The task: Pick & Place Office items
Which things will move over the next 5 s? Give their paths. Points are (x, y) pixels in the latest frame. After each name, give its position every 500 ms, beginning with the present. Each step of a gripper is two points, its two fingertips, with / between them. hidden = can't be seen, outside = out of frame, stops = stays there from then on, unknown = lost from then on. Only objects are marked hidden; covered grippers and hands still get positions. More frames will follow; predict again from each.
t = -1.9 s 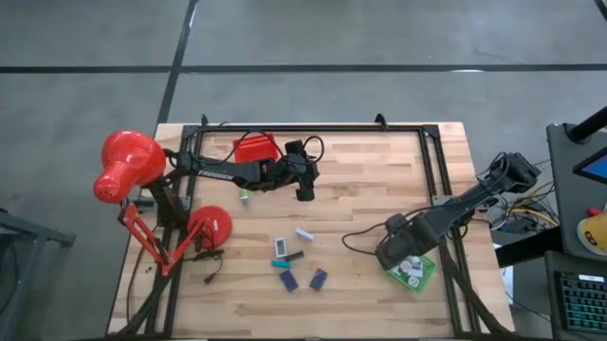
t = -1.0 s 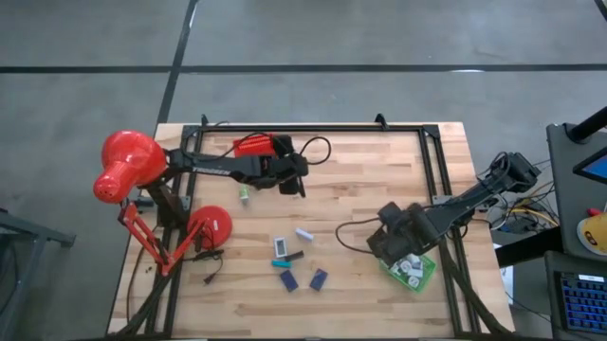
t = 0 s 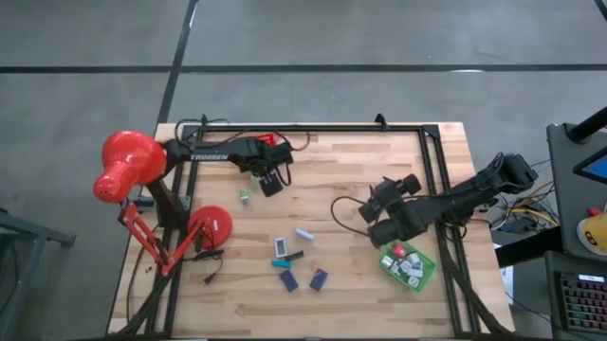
green bottle with white cap: (254, 177) hidden hidden hidden hidden hidden hidden hidden (314, 172) (323, 185) (325, 189)
robot's left gripper: (261, 163)/(268, 176) (251, 174)/(262, 183) (250, 184)/(263, 190) (252, 178)/(265, 183) (252, 178)/(265, 182) (251, 182)/(258, 185) (251, 182)/(258, 184) (265, 172)/(271, 176) (303, 171)/(306, 177) (328, 181)/(327, 190) (328, 185)/(325, 194)

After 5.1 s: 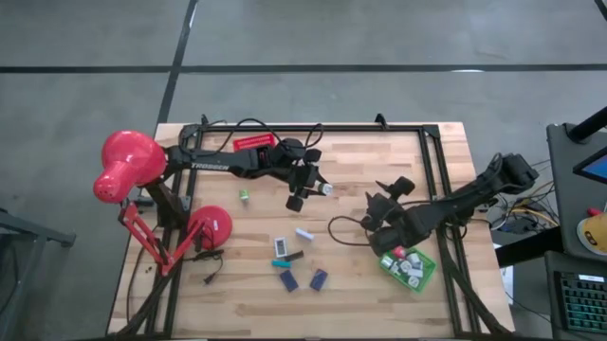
robot's right gripper: (367, 192)/(377, 181) (353, 198)/(362, 187) (334, 208)/(338, 194) (331, 199)/(336, 185) (326, 201)/(330, 187) (324, 200)/(329, 186) (325, 196)/(329, 185) (326, 194)/(328, 186) (326, 194)/(328, 186) (326, 194)/(328, 185) (328, 190)/(331, 182)

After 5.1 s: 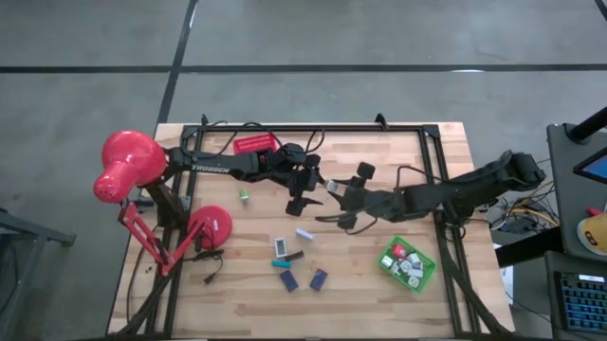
green bottle with white cap: (332, 187) (357, 208) (374, 230) hidden (401, 264) stops
robot's left gripper: (328, 185)/(323, 202) (327, 175)/(323, 192) (326, 175)/(323, 193) (326, 175)/(323, 193) (326, 175)/(323, 193) (326, 175)/(323, 192) (326, 174)/(323, 191) (288, 167)/(287, 185) (256, 177)/(260, 193) (236, 185)/(249, 193) (234, 184)/(249, 188)
robot's right gripper: (329, 191)/(332, 182) (353, 211)/(356, 203) (385, 237)/(390, 233) (398, 252)/(405, 248) (399, 256)/(407, 251) (396, 257)/(408, 249) (398, 259)/(408, 250) (374, 212)/(383, 199) (365, 196)/(375, 184) stops

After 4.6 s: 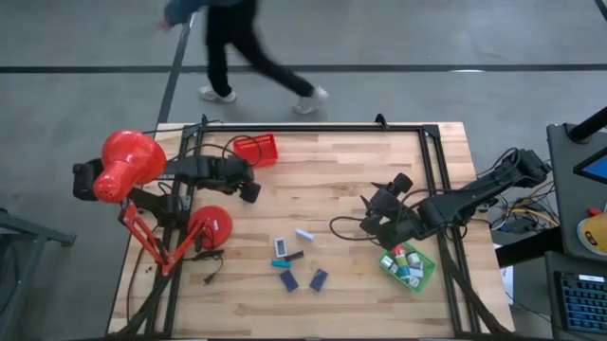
small green and white bottle: (244, 197) (244, 197) (244, 197) (244, 197) (244, 197) (244, 197) hidden hidden (322, 170) (327, 177) (330, 185)
robot's left gripper: (235, 182)/(249, 188) (233, 185)/(249, 189) (235, 188)/(250, 192) (240, 193)/(254, 198) (242, 194)/(255, 199) (245, 195)/(253, 197) (252, 191)/(259, 194) (280, 175)/(286, 180) (324, 162)/(326, 170) (330, 175)/(329, 185) (340, 178)/(338, 188)
robot's right gripper: (361, 195)/(371, 183) (361, 196)/(371, 183) (361, 196)/(371, 184) (361, 196)/(371, 184) (361, 196)/(371, 184) (361, 196)/(370, 184) (361, 196)/(370, 184) (360, 202)/(368, 189) (358, 202)/(367, 190) (358, 194)/(368, 182) (347, 194)/(357, 181)

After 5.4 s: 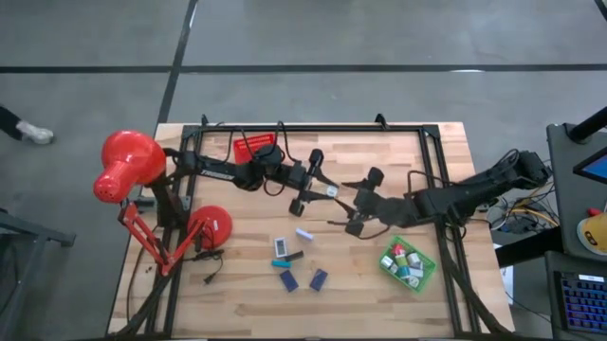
small green and white bottle: (332, 191) (330, 194) (331, 194) (331, 193) (331, 193) (331, 193) (331, 193) (332, 194) (333, 194) (343, 203) (353, 211)
robot's left gripper: (339, 189)/(335, 199) (337, 192)/(333, 202) (338, 192)/(334, 201) (338, 192)/(334, 201) (338, 191)/(333, 202) (339, 189)/(335, 200) (339, 190)/(335, 201) (344, 193)/(340, 204) (343, 188)/(339, 199) (313, 180)/(310, 192) (287, 174)/(286, 185)
robot's right gripper: (335, 199)/(341, 184) (333, 203)/(337, 188) (329, 201)/(334, 186) (330, 201)/(333, 190) (330, 199)/(332, 191) (330, 199)/(332, 191) (330, 200)/(332, 191) (330, 200)/(333, 192) (331, 200)/(333, 192) (336, 202)/(338, 193) (359, 225)/(361, 218)

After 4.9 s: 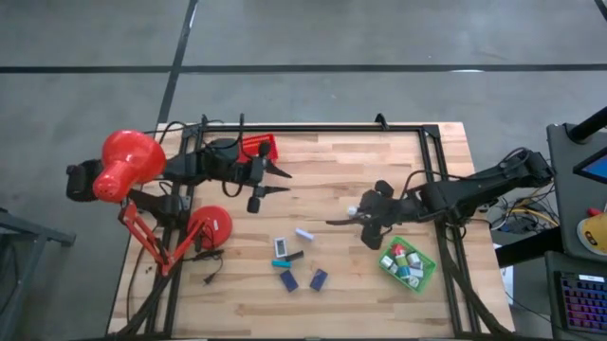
small green and white bottle: (353, 211) hidden hidden hidden hidden hidden hidden hidden hidden (400, 246) (400, 246)
robot's left gripper: (292, 177)/(290, 189) (279, 171)/(280, 182) stops
robot's right gripper: (353, 218)/(355, 211) (392, 233)/(398, 228) (406, 249)/(412, 244) (405, 254)/(410, 249) (403, 253)/(409, 248) (401, 255)/(406, 250) (402, 259)/(409, 252) (401, 259)/(410, 251) (386, 232)/(393, 223) (356, 216)/(359, 204) (339, 202)/(340, 190)

